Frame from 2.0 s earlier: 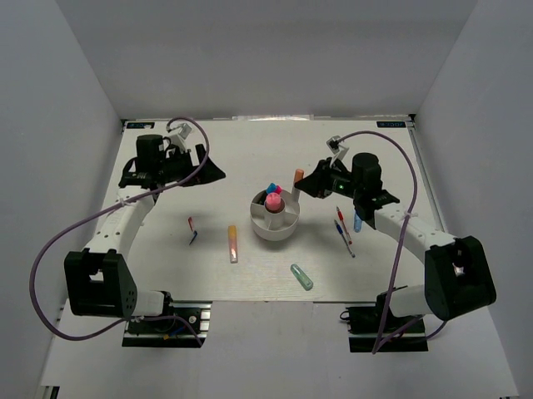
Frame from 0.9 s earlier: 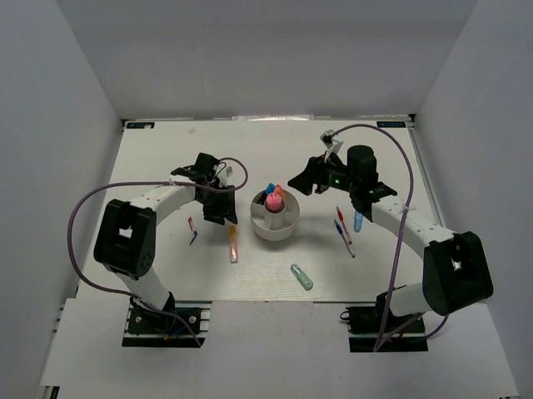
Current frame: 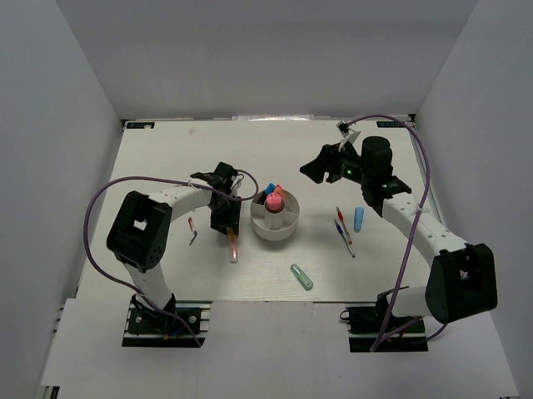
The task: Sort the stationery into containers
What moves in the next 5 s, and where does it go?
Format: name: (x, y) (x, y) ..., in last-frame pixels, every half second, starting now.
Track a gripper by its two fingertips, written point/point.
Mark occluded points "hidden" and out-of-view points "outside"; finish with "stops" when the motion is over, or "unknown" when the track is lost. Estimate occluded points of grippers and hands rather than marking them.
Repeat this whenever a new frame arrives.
yellow-capped highlighter: (233, 244) (231, 234) (229, 187) (232, 171) (238, 172) (240, 172) (243, 169) (264, 152) (286, 160) (294, 177) (290, 183)
robot's left gripper: (227, 233)/(238, 233) (228, 230)/(235, 229) (224, 171)/(230, 169) (227, 156)/(234, 154) (233, 157)/(239, 155) (234, 157)/(240, 156) (232, 156)/(246, 155) (216, 148)/(239, 140) (207, 138)/(231, 130) (208, 152)/(232, 146) (205, 155)/(229, 149)
robot's right gripper: (301, 168)/(313, 164) (302, 166)/(314, 161) (282, 155)/(293, 146) (240, 179)/(249, 170) (235, 171)/(241, 168) (236, 169)/(238, 168) (236, 171)/(238, 170) (248, 165)/(250, 165) (297, 162)/(299, 161) (293, 174)/(295, 173) (288, 184)/(290, 182)

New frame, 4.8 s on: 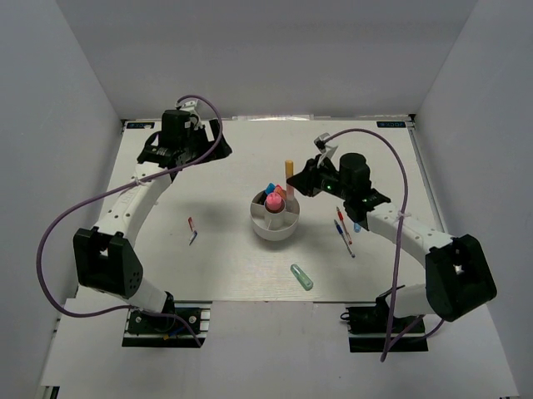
yellow-capped highlighter: (290, 180) (290, 187) (290, 193) (290, 198) (290, 198) (290, 198) (290, 198) (290, 198) (290, 198) hidden hidden
green translucent correction tape: (301, 277) (301, 277) (301, 277) (301, 277) (301, 277) (301, 277) (301, 277) (301, 278) hidden hidden (257, 212)
robot's right gripper: (288, 179)/(290, 178) (289, 189)/(291, 188) (284, 193)/(294, 188) (295, 188)/(297, 187) (303, 259)/(308, 248) (293, 286)/(297, 271) (294, 278)/(300, 266) (291, 278)/(293, 273) (273, 263)/(274, 257) (240, 209)/(243, 203) (242, 195)/(246, 190)

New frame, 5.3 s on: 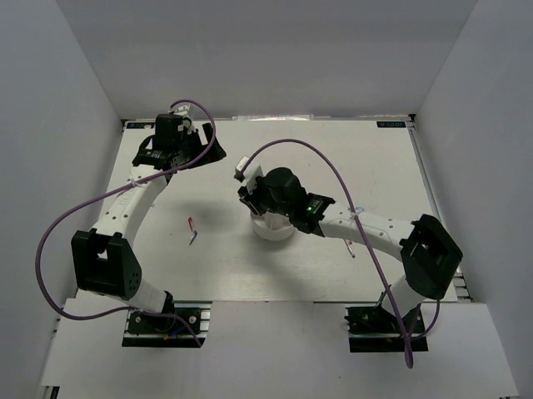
blue translucent correction tape: (358, 219) (358, 219) (358, 219) (358, 219) (358, 219) (358, 216) (346, 192) (280, 193) (253, 208) stops
robot's left gripper: (201, 160)/(224, 153) (201, 160)/(224, 153) (201, 160)/(224, 153) (201, 159)/(224, 153) (200, 155)/(224, 150) (200, 155)/(224, 150) (192, 156)/(215, 147) (194, 159)/(216, 150) stops
robot's right gripper: (241, 198)/(245, 193) (243, 200)/(246, 195) (241, 205)/(250, 193) (313, 143)/(318, 141) (351, 205)/(367, 206) (355, 213)/(363, 215) (346, 178)/(352, 178) (271, 188)/(273, 181) (242, 212)/(242, 205) (242, 209)/(243, 202) (246, 208)/(249, 202)

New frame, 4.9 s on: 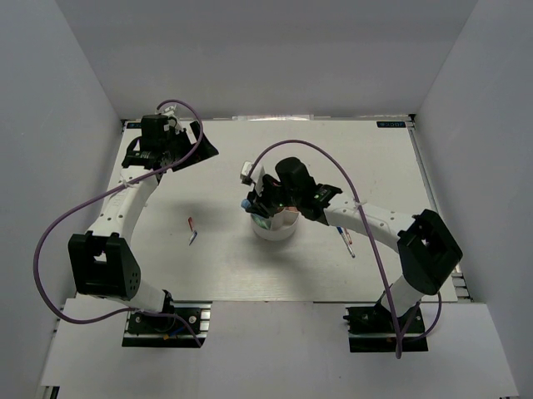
blue translucent correction tape: (253, 209) (255, 209) (260, 219) stops
red pen cap: (192, 224) (192, 224) (192, 224) (192, 224) (192, 224) (190, 224) (192, 220) (203, 189) (222, 176) (229, 172) (229, 173)
robot's left gripper: (194, 160)/(216, 151) (188, 163)/(211, 154) (177, 194)/(198, 188) (177, 220)/(193, 216) (181, 223)/(195, 219) (184, 224)/(194, 221) (188, 221)/(191, 220) (203, 183)/(205, 182) (228, 169)/(229, 168) stops
robot's right gripper: (246, 209)/(248, 203) (248, 208)/(253, 198) (247, 203)/(255, 188) (248, 201)/(256, 187) (248, 201)/(256, 187) (248, 201)/(256, 187) (248, 201)/(256, 187) (251, 198)/(258, 186) (240, 196)/(246, 181) (236, 196)/(241, 184) (229, 187)/(232, 179)

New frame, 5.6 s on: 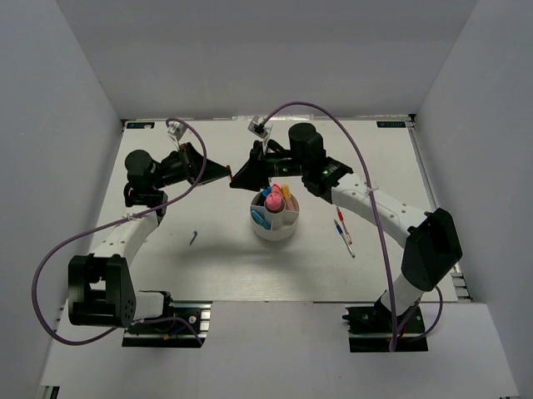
red pen cap: (230, 175) (230, 175) (231, 175) (248, 199) (255, 216) (255, 216) (256, 206) (245, 189) (235, 185) (231, 182) (228, 182)
robot's left gripper: (231, 170)/(231, 170) (231, 171)/(231, 170) (231, 176)/(231, 173) (230, 182)/(231, 183) (225, 208)/(227, 220) (229, 194)/(231, 205) (240, 200)/(243, 203) (230, 183)/(233, 182) (224, 174)/(227, 172) stops
robot's right gripper: (229, 184)/(231, 180) (230, 182)/(230, 182) (232, 182)/(232, 182) (245, 194)/(245, 194) (263, 224)/(263, 224) (256, 225)/(256, 225) (259, 209)/(259, 209) (249, 196)/(249, 196) (240, 193)/(240, 193) (232, 188)/(232, 188) (232, 190)/(232, 190)

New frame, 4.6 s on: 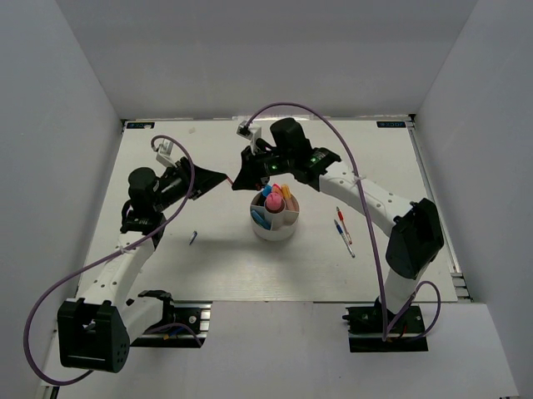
red pen cap: (230, 181) (228, 182) (226, 183) (225, 185) (226, 186) (226, 185) (224, 181) (223, 176) (222, 171) stops
robot's left gripper: (222, 176)/(225, 174) (221, 176)/(224, 174) (222, 177)/(224, 174) (222, 178)/(224, 176) (224, 182)/(225, 181) (223, 183)/(224, 182) (219, 164)/(220, 163) stops
robot's right gripper: (232, 187)/(232, 187) (232, 189)/(232, 189) (229, 191)/(229, 191) (228, 190)/(228, 190) (230, 191)/(230, 191) (231, 198)/(237, 189) (288, 187)/(288, 187) (335, 216)/(335, 216) (340, 217)/(345, 216) (339, 219)/(344, 217) (343, 220)/(343, 220)

